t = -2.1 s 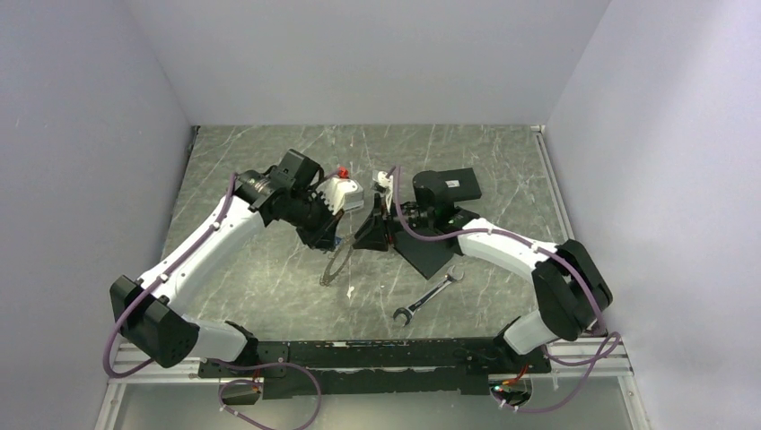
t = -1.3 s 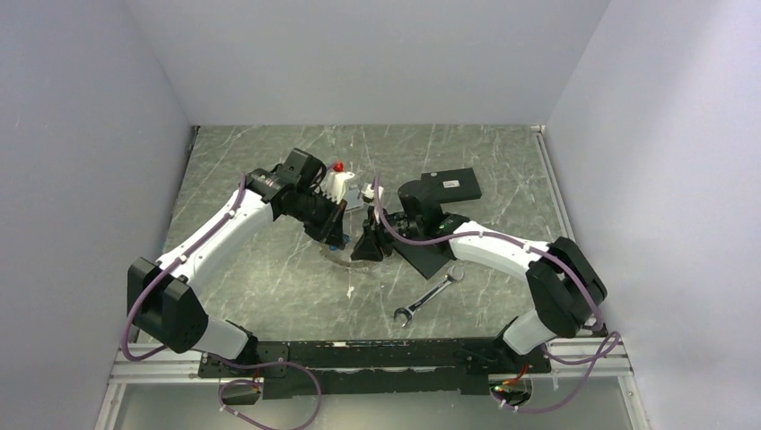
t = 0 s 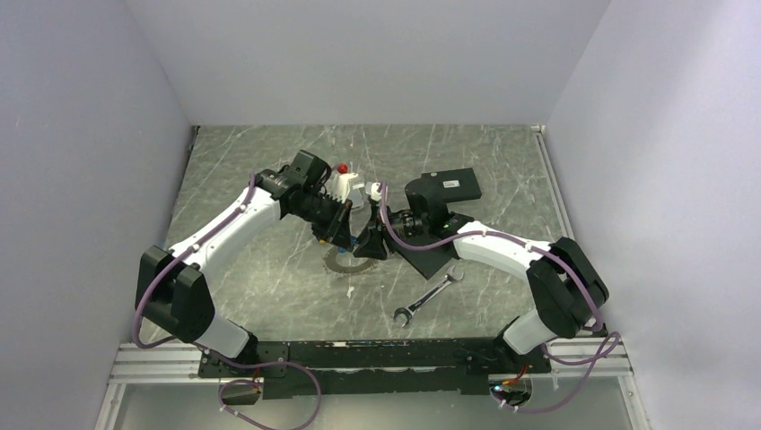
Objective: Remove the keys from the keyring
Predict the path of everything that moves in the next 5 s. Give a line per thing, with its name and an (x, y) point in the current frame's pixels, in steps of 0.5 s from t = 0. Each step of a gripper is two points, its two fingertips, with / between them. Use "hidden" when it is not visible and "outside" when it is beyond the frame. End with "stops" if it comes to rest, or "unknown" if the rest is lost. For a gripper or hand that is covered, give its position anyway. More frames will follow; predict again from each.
large metal keyring: (350, 258) (355, 266) (355, 264) (356, 260) (369, 263) (369, 264) (366, 261) (365, 260) (366, 256) (366, 257) (355, 260)
robot's right gripper: (354, 253)/(357, 241) (358, 250)/(360, 238) (361, 246)/(361, 244) (364, 242)/(364, 242) (365, 241)/(365, 241) (367, 244)/(367, 244) (369, 247)/(369, 247) stops

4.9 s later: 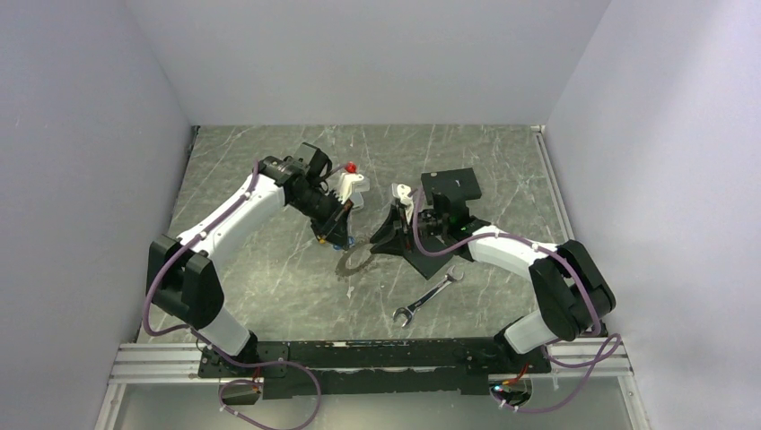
blue-headed key: (342, 245) (344, 247) (347, 248) (347, 248) (350, 246) (354, 243) (357, 241) (362, 240) (364, 242) (361, 243) (358, 247)
robot's left gripper: (348, 247)/(348, 247) (349, 250)/(349, 250) (351, 251)/(351, 251) (352, 250)/(352, 250) (354, 249)/(354, 249) (358, 247)/(358, 247) (360, 243)/(360, 243) (361, 244)/(361, 244) (364, 248)/(364, 248) (360, 246)/(360, 246) (355, 247)/(355, 247)
robot's right gripper: (371, 250)/(370, 241) (370, 247)/(368, 233) (366, 254)/(364, 242) (359, 253)/(357, 240) (359, 256)/(357, 241) (380, 245)/(384, 220) (394, 207)/(403, 178) (374, 258)/(374, 231) (366, 250)/(365, 237) (367, 249)/(366, 243) (367, 245)/(367, 244)

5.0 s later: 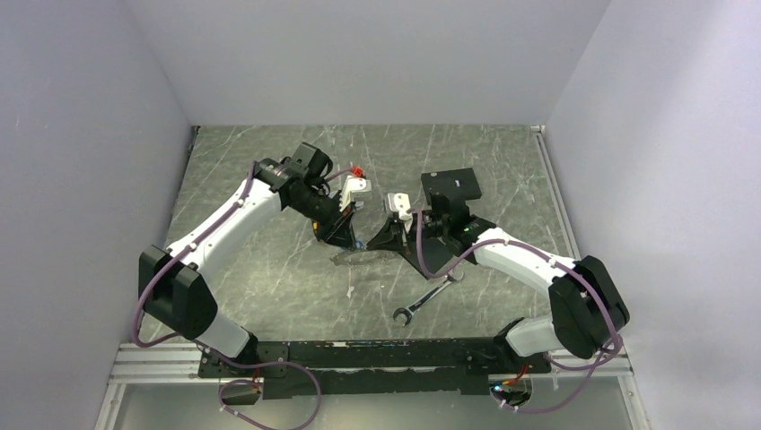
large metal keyring: (353, 254) (364, 258) (367, 249) (368, 246) (372, 243) (376, 239) (376, 238) (372, 238) (365, 241) stops
blue-headed key: (358, 247) (356, 255) (369, 244) (372, 241) (371, 235) (370, 228) (370, 226) (370, 226) (362, 226) (359, 229) (356, 232)
robot's left gripper: (355, 246)/(355, 248) (357, 242)/(357, 249) (339, 233)/(343, 243) (345, 227)/(351, 241) (358, 224)/(364, 237) (368, 225)/(373, 237) (371, 226)/(377, 236) (375, 231)/(375, 231) (366, 231)/(366, 231) stops
robot's right gripper: (367, 246)/(367, 245) (369, 246)/(369, 245) (375, 233)/(375, 233) (375, 229)/(376, 228) (376, 223)/(376, 223) (376, 218)/(376, 218) (375, 217)/(375, 217) (374, 216)/(375, 216) (377, 220)/(377, 220) stops

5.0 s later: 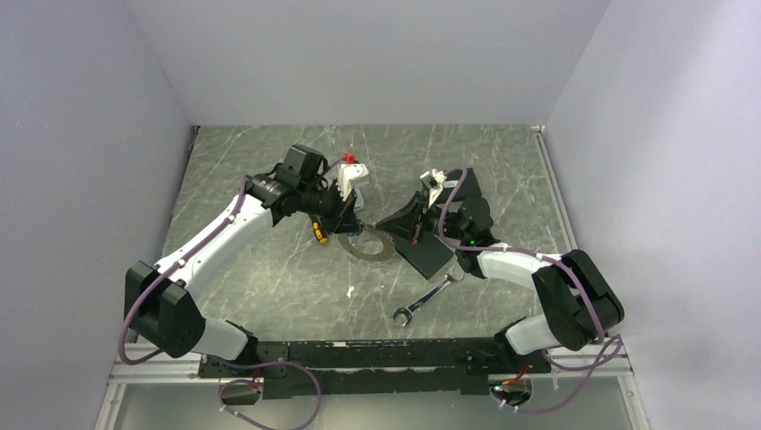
blue-headed key: (356, 233) (353, 235) (354, 235) (354, 236) (357, 238) (357, 238) (353, 238) (350, 242) (352, 242) (352, 246) (353, 254)
robot's left gripper: (361, 229)/(361, 229) (362, 231)/(362, 231) (362, 233)/(362, 233) (364, 235)/(364, 235) (368, 236)/(368, 236) (368, 237)/(368, 237) (359, 238)/(359, 238) (357, 241)/(357, 241) (361, 241)/(361, 241) (362, 247)/(362, 247) (363, 258)/(363, 258)
robot's right gripper: (377, 224)/(377, 224) (375, 228)/(375, 228) (373, 231)/(374, 228) (371, 236)/(373, 227) (368, 237)/(369, 229) (367, 236)/(367, 234) (366, 236)/(366, 235) (364, 240)/(364, 239) (364, 242)/(364, 241) (367, 247)/(367, 246) (376, 246)/(376, 221)

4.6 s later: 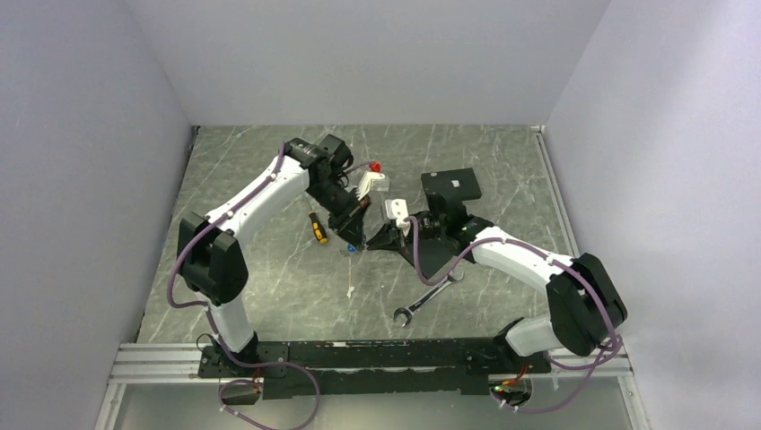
large metal keyring: (360, 249) (362, 259) (365, 263) (373, 256) (378, 244) (379, 241) (380, 238) (381, 235) (381, 236) (376, 240) (371, 237)
blue-headed key: (352, 247) (354, 256) (360, 260) (372, 251) (378, 238) (379, 235) (379, 232) (379, 230) (380, 233) (373, 238) (360, 243)
robot's left gripper: (363, 248)/(363, 248) (364, 259)/(364, 259) (371, 253)/(371, 253) (379, 250)/(379, 250) (388, 233)/(388, 233) (387, 231)/(387, 231) (387, 226)/(387, 226) (387, 224)/(387, 224) (387, 227)/(387, 227) (383, 232)/(383, 232) (368, 237)/(368, 237)
robot's right gripper: (367, 247)/(367, 245) (380, 237)/(383, 213) (385, 241)/(387, 228) (389, 254)/(391, 243) (384, 248)/(386, 238) (381, 238)/(384, 227) (376, 232)/(380, 223) (377, 227)/(380, 220) (380, 212)/(385, 205) (379, 219)/(385, 208) (382, 251)/(387, 232)

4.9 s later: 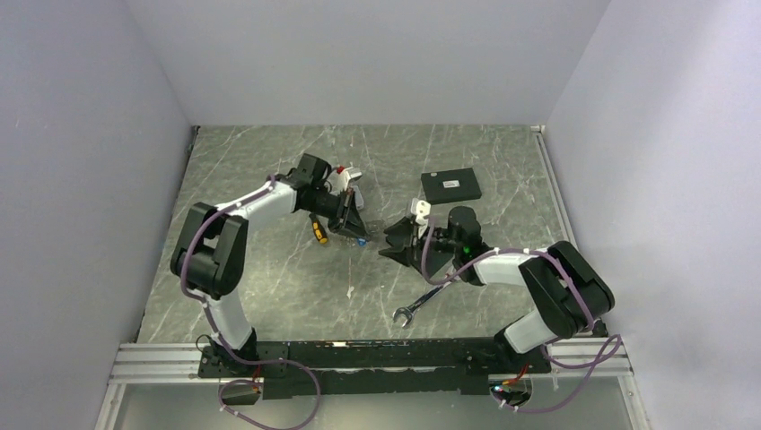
large metal keyring: (371, 236) (372, 239) (375, 242) (375, 243) (373, 243) (373, 244) (372, 248) (368, 251) (364, 252) (360, 254) (356, 256)
robot's left gripper: (370, 239)/(370, 239) (365, 250)/(365, 250) (368, 253)/(368, 253) (368, 255)/(368, 255) (361, 251)/(361, 251) (358, 247)/(358, 247) (357, 246)/(357, 246) (356, 246)/(356, 246) (356, 249)/(356, 249) (357, 251)/(357, 251) (354, 244)/(354, 244)
robot's right gripper: (379, 251)/(384, 231) (383, 249)/(385, 226) (372, 247)/(373, 232) (368, 246)/(368, 235) (368, 236)/(368, 235) stops

